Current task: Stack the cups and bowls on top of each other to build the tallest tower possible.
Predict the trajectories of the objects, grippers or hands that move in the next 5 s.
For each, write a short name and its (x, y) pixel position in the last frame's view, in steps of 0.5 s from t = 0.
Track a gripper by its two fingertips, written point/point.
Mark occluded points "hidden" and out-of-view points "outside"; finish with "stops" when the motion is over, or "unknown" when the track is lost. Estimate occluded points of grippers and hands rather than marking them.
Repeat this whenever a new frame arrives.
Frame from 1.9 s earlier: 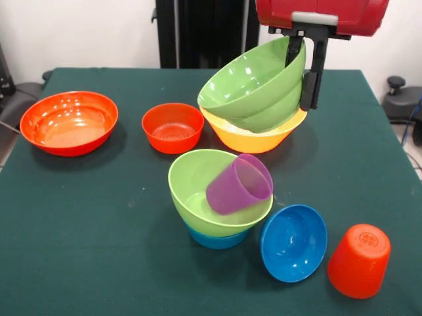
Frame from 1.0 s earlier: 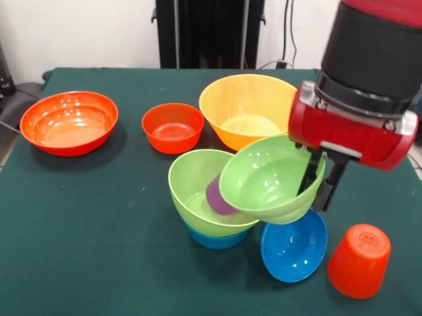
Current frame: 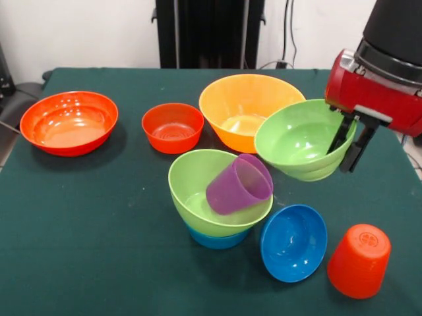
small green ribbed bowl: (305, 139) (306, 142) (292, 141) (266, 133) (241, 139) (243, 143) (250, 145) (265, 146) (276, 146) (266, 145) (241, 144)
purple cup: (239, 185) (239, 185) (239, 185) (239, 185) (239, 185) (239, 185) (239, 185) (239, 185) (239, 185) (239, 185) (229, 183)
gripper: (342, 168)/(342, 168) (343, 173)/(343, 173) (320, 169)/(320, 169) (292, 161)/(292, 161) (262, 168)/(262, 168) (260, 172)/(260, 172) (270, 174)/(270, 174) (285, 175)/(285, 175) (298, 174)/(298, 174) (283, 173)/(283, 173) (256, 172)/(256, 172)

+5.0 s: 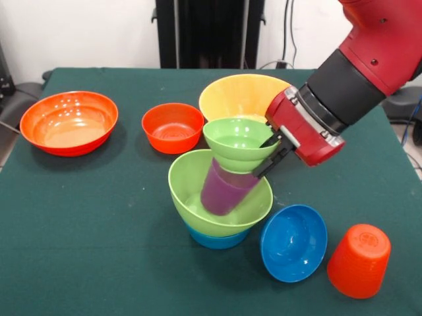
small green ribbed bowl: (241, 144) (236, 148) (226, 155) (205, 153) (204, 154) (206, 155) (213, 152) (224, 144) (240, 142) (256, 143) (264, 152)
purple cup: (229, 183) (226, 184) (223, 186) (223, 188) (234, 189) (242, 190) (242, 192) (241, 189) stops
gripper: (257, 172)/(257, 172) (249, 176)/(249, 176) (244, 182)/(244, 182) (219, 180)/(219, 180) (213, 180)/(213, 180) (223, 183)/(223, 183) (230, 181)/(230, 181) (239, 172)/(239, 172) (255, 169)/(255, 169) (275, 170)/(275, 170) (283, 175)/(283, 175)

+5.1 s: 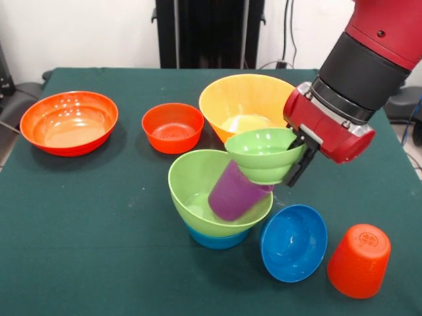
small green ribbed bowl: (265, 155) (264, 172) (268, 171) (275, 168) (272, 164) (261, 159) (258, 155) (252, 150) (228, 146) (216, 151) (206, 155)
purple cup: (240, 189) (242, 192) (241, 191) (242, 190) (241, 190) (240, 190) (238, 188) (233, 184) (218, 181) (210, 181) (206, 183)
teal blue bowl: (218, 226) (218, 226) (218, 226) (218, 226) (218, 226) (218, 226) (218, 226) (217, 225) (213, 222) stops
gripper: (284, 179)/(284, 179) (286, 197)/(286, 197) (286, 196)/(286, 196) (299, 193)/(299, 193) (293, 188)/(293, 188) (277, 184)/(277, 184) (275, 180)/(275, 180) (269, 175)/(269, 175) (240, 171)/(240, 171) (230, 181)/(230, 181) (222, 183)/(222, 183)

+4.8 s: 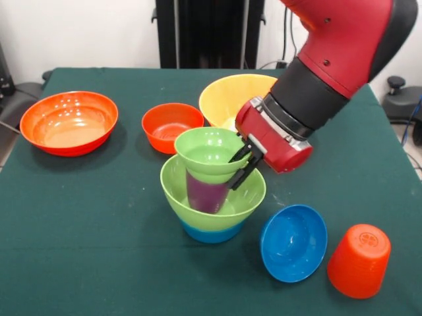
small green ribbed bowl: (212, 154) (197, 155) (199, 159) (199, 163) (199, 163) (201, 163) (203, 163) (216, 159) (231, 156) (236, 157) (239, 157)
purple cup: (208, 182) (203, 184) (206, 186) (208, 189) (209, 190) (210, 190) (211, 190) (217, 189) (225, 189) (227, 188) (229, 187)
gripper: (229, 184)/(229, 184) (213, 183)/(213, 183) (222, 189)/(222, 189) (220, 191)/(220, 191) (222, 191)/(222, 191) (225, 191)/(225, 191) (226, 191)/(226, 191) (241, 202)/(225, 184) (257, 205)/(239, 187) (259, 208)/(241, 189) (261, 208)/(243, 190)

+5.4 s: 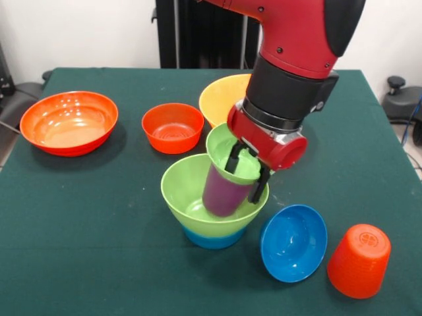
small green ribbed bowl: (237, 154) (209, 152) (186, 153) (178, 159) (198, 172) (211, 179) (208, 179) (211, 176) (212, 174) (203, 175) (187, 176)
purple cup: (228, 186) (215, 187) (203, 186) (198, 185) (206, 188) (212, 190) (210, 189) (212, 187) (212, 187) (206, 187) (196, 187)
gripper: (251, 200)/(233, 182) (220, 193)/(203, 175) (201, 198)/(185, 179) (205, 211)/(189, 193) (228, 220)/(210, 203) (240, 221)/(222, 204) (241, 215)/(223, 198) (245, 207)/(226, 190) (247, 206)/(227, 190) (237, 207)/(218, 190) (221, 206)/(204, 189)

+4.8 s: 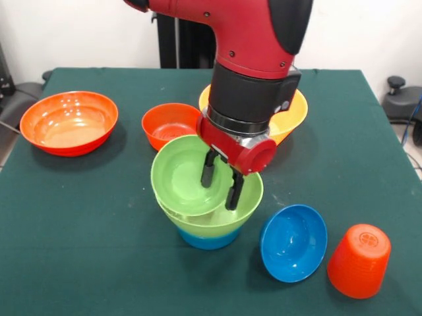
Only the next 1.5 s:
small green ribbed bowl: (192, 175) (185, 176) (201, 168) (224, 156)
purple cup: (198, 186) (195, 187) (202, 184) (213, 181)
gripper: (229, 207)/(210, 190) (220, 205)/(203, 188) (241, 195)/(223, 179) (262, 183)/(243, 168)

